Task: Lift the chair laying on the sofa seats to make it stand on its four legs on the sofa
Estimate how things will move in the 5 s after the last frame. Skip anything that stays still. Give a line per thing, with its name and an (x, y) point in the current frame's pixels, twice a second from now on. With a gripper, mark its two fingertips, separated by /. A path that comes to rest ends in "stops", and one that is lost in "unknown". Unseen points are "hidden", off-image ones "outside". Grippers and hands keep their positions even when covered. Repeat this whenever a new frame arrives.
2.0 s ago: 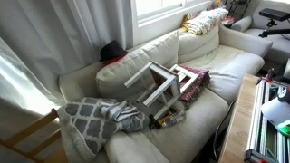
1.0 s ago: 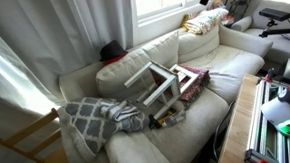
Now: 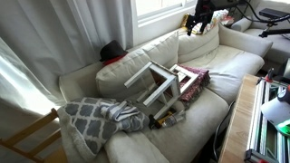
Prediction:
gripper: (201, 32)/(189, 36) (200, 34)/(189, 38) (192, 48)/(184, 51) (189, 50)/(182, 54) (190, 53)/(183, 57) (192, 60)/(188, 63) (193, 66)/(189, 68) (192, 70)/(187, 72) (192, 72)/(186, 74) (193, 74)/(188, 75) (194, 77)/(189, 78)

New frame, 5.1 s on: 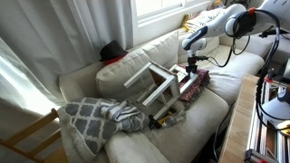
gripper: (193, 76)/(190, 77) (193, 76)/(190, 77) (191, 68)/(188, 69) (194, 58)/(191, 59) (195, 68)/(191, 69) (193, 71)/(189, 72) (189, 72)/(185, 74) (188, 74)/(184, 76) (188, 75)/(185, 77) (187, 77)/(186, 78) (186, 76)/(186, 76)

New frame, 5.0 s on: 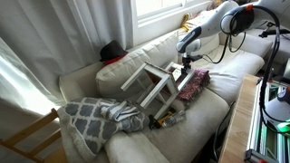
small white wooden chair: (159, 84) (158, 82) (160, 79) (163, 79) (164, 78) (164, 79) (164, 79) (163, 79) (161, 78) stops
gripper: (186, 76)/(186, 76) (186, 71)/(186, 71) (187, 65)/(187, 65) (190, 61)/(190, 61) (193, 60)/(193, 60) (193, 60)/(193, 60) (194, 59)/(194, 59) (194, 59)/(194, 59) (190, 55)/(190, 55) (190, 55)/(190, 55) (192, 55)/(189, 59)

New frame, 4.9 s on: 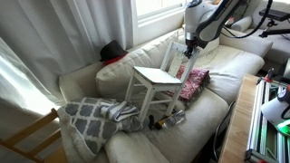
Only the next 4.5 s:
small white wooden chair: (160, 80) (159, 81) (156, 81) (153, 82) stops
gripper: (191, 55)/(189, 58) (190, 54)/(187, 60) (188, 56)/(188, 61) (193, 63)/(194, 65) (189, 70)/(189, 71) (188, 66)/(186, 68) (198, 47)/(197, 48) (209, 29)/(212, 28) (218, 15)/(223, 13) (219, 15)/(223, 12)

